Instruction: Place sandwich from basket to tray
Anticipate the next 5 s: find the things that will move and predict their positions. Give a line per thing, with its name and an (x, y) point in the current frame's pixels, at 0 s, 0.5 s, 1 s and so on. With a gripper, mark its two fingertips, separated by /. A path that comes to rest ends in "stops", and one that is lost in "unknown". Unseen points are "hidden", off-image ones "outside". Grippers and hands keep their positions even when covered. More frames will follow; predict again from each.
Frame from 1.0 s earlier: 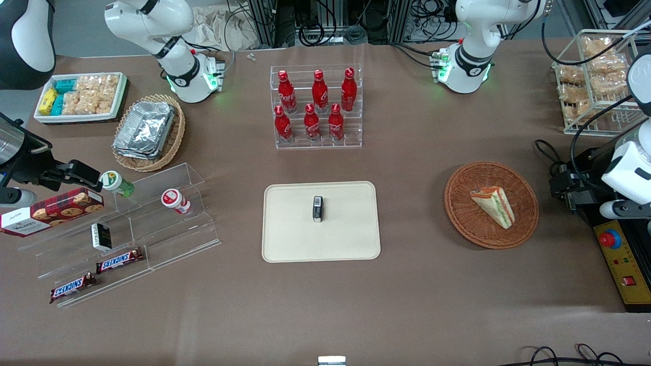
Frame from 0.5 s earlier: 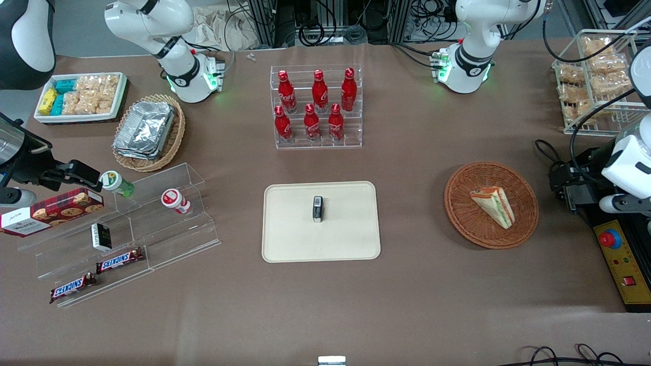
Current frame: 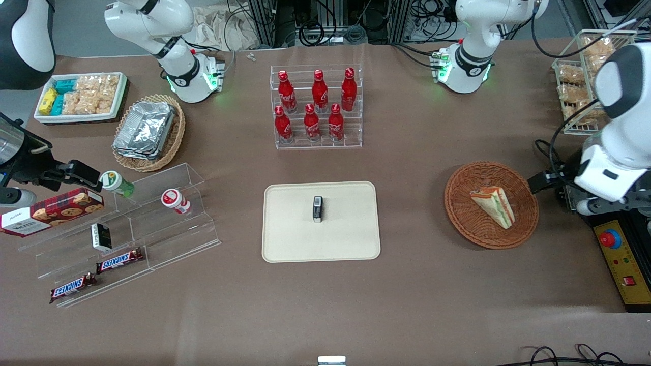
triangular sandwich: (494, 205) (494, 205) (494, 205) (494, 205) (494, 205) (494, 205) (497, 203) (501, 198) (492, 186) (479, 183) (461, 178)
gripper: (532, 191)/(569, 185) (501, 199)/(527, 185) (492, 206)/(513, 188) (491, 209)/(510, 191) (491, 212)/(509, 193) (492, 211)/(507, 194) (493, 209)/(499, 202) (505, 203)/(508, 200) (491, 186)/(496, 183) (478, 183)/(482, 180) (459, 177)/(464, 174)

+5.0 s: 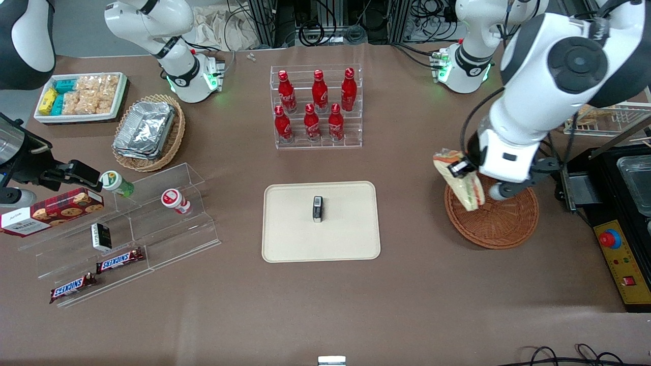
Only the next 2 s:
triangular sandwich: (461, 178) (403, 196) hidden hidden hidden
gripper: (459, 177)/(464, 174) (393, 189)/(398, 187) (363, 206)/(368, 205) (356, 210)/(361, 210) (348, 212)/(367, 211)

